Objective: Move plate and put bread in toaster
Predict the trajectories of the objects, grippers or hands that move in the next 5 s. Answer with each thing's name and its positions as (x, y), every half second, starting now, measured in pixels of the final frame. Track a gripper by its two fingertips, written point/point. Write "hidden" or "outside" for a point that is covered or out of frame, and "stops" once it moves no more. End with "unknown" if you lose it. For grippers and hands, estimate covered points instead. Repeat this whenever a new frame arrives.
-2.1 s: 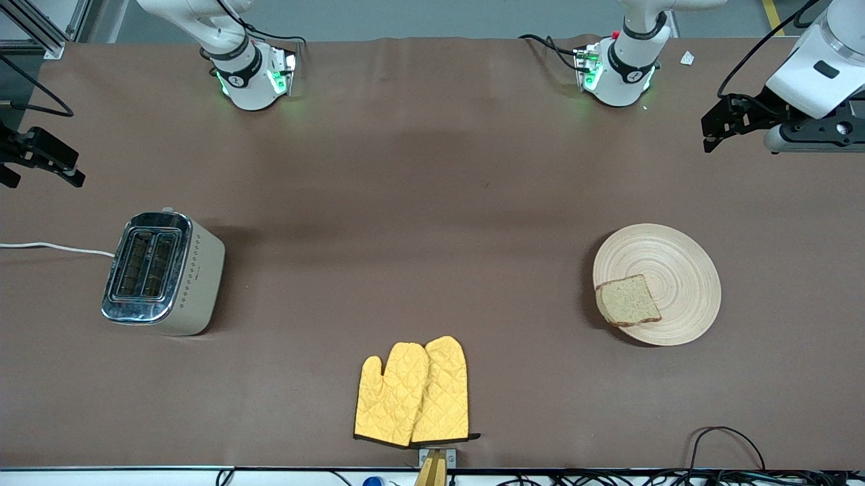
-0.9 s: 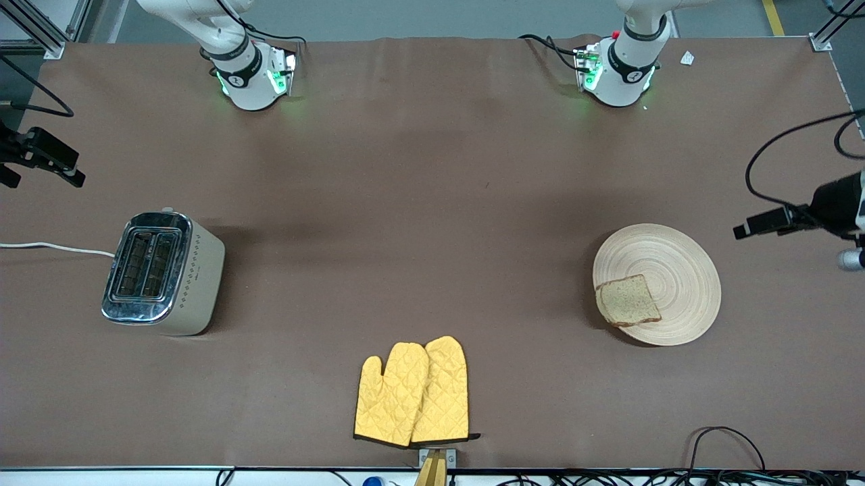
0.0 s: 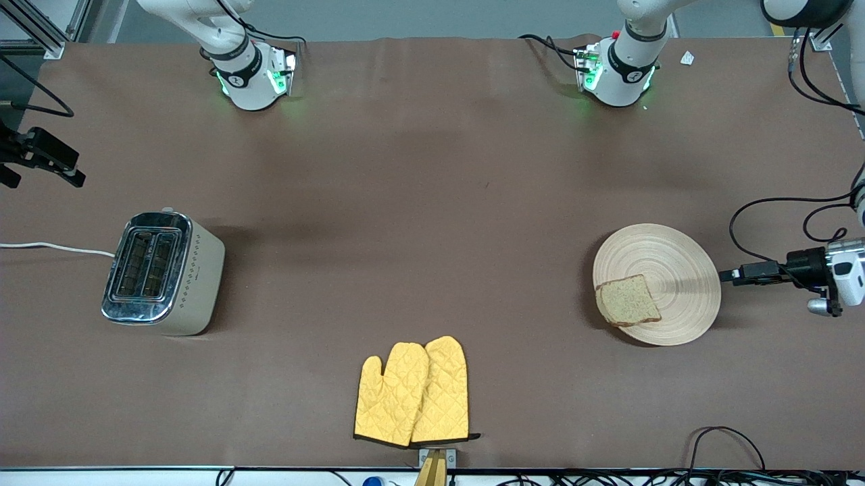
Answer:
round wooden plate: (657, 283) (657, 283) (657, 283) (656, 283) (655, 284) (631, 290) (574, 287) (506, 274) (468, 265) (446, 260) (439, 257)
slice of bread: (627, 300) (627, 300) (627, 300) (626, 300) (623, 301) (594, 304) (534, 298) (466, 284) (428, 275) (409, 270) (403, 268)
robot's left gripper: (721, 278)/(732, 282) (713, 285)/(723, 289) (711, 286)/(720, 290) (703, 287)/(707, 289) (705, 288)/(706, 289) (693, 300)/(694, 302) (638, 305)/(638, 306) (561, 293)/(562, 295) (506, 278)/(507, 279) (486, 269)/(487, 270) (485, 269)/(487, 271)

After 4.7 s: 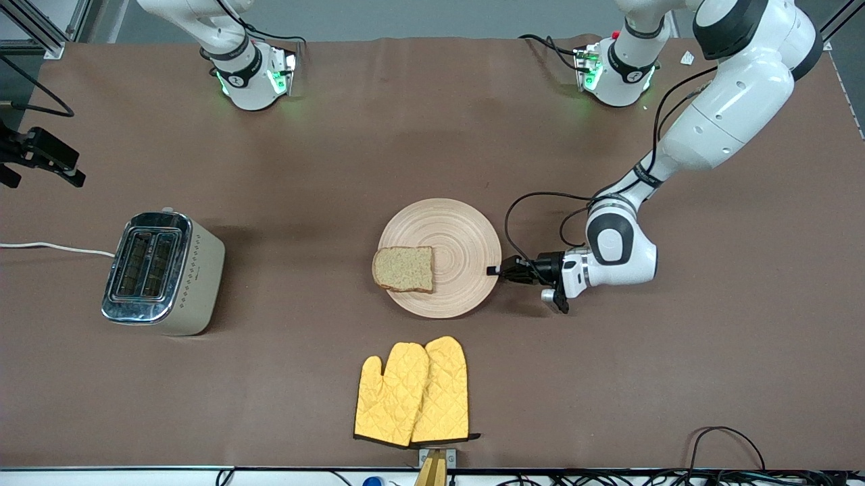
slice of bread: (403, 269) (403, 268) (404, 266) (404, 266) (404, 266) (404, 266) (404, 266) (406, 267) (408, 267) (388, 260) (323, 256)
robot's left gripper: (487, 270)/(488, 272) (485, 269)/(487, 272) (511, 289)/(521, 297) (582, 323)/(596, 330) (634, 325)/(660, 331) (676, 280)/(716, 284) (701, 231)/(753, 236) (725, 199)/(783, 201) (726, 164)/(785, 165) (713, 154)/(772, 156) (716, 154)/(774, 156)
robot's right gripper: (20, 182)/(80, 182) (27, 184)/(87, 183) (137, 239)/(187, 231) (268, 262)/(309, 262) (327, 273)/(363, 274) (351, 265)/(383, 265) (365, 267)/(388, 267) (373, 268)/(383, 268) (378, 268)/(379, 268) (368, 258)/(369, 258) (282, 249)/(284, 248)

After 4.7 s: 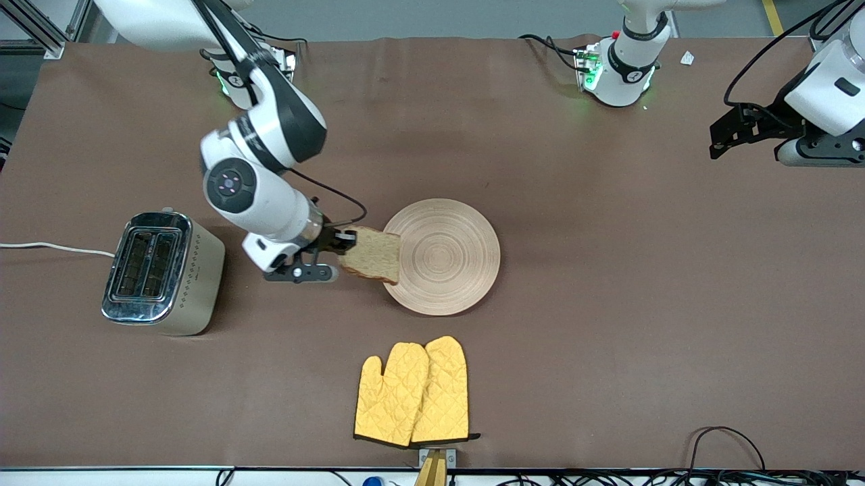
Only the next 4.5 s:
slice of bread: (370, 254) (283, 257) (195, 261) (138, 263) (140, 262) (148, 263) (152, 266) stops
robot's right gripper: (340, 250)/(341, 250) (232, 253)/(233, 253) (118, 261)/(120, 261) (95, 258)/(97, 258) (92, 253)/(93, 253) (107, 254)/(109, 254) (123, 260)/(134, 262) (118, 254)/(169, 262) (62, 211)/(117, 218) (30, 188)/(85, 194)

